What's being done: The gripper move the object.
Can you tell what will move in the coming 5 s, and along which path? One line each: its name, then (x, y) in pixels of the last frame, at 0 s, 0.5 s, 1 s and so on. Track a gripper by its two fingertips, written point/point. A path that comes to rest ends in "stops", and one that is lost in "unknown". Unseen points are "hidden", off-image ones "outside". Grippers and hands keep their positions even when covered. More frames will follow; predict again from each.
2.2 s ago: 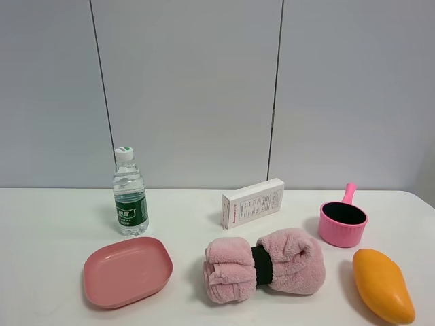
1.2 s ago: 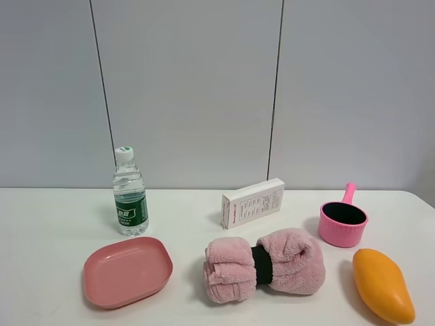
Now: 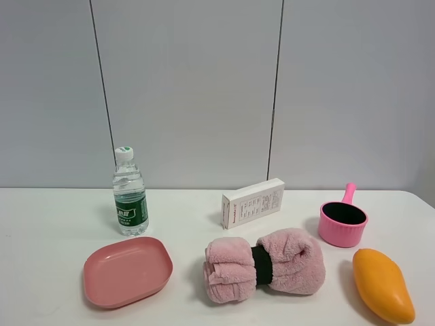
orange mango: (383, 285) (383, 285) (383, 285) (383, 285) (383, 285) (381, 251) (377, 173) (336, 114) (179, 144) (131, 218) (122, 245)
black robot gripper: outside outside (398, 211)/(434, 217) (365, 253)/(433, 259) (351, 275)/(423, 281) (344, 252)/(408, 253) (344, 184)/(392, 176) (310, 134)/(342, 118) (173, 174)/(187, 152) (137, 256)/(139, 227) (124, 285)/(128, 253)

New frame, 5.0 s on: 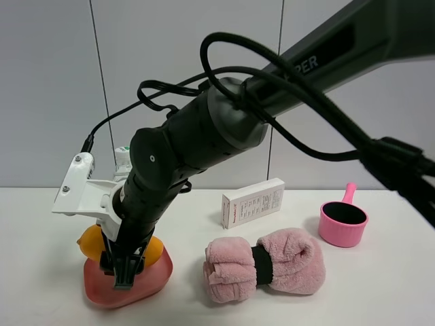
orange mango: (121, 247) (120, 253) (120, 257) (120, 259) (120, 261) stops
black robot gripper: (123, 287)/(127, 255) (121, 291)/(126, 255) (121, 291)/(126, 254) outside outside outside (296, 38)/(359, 13) outside outside outside outside

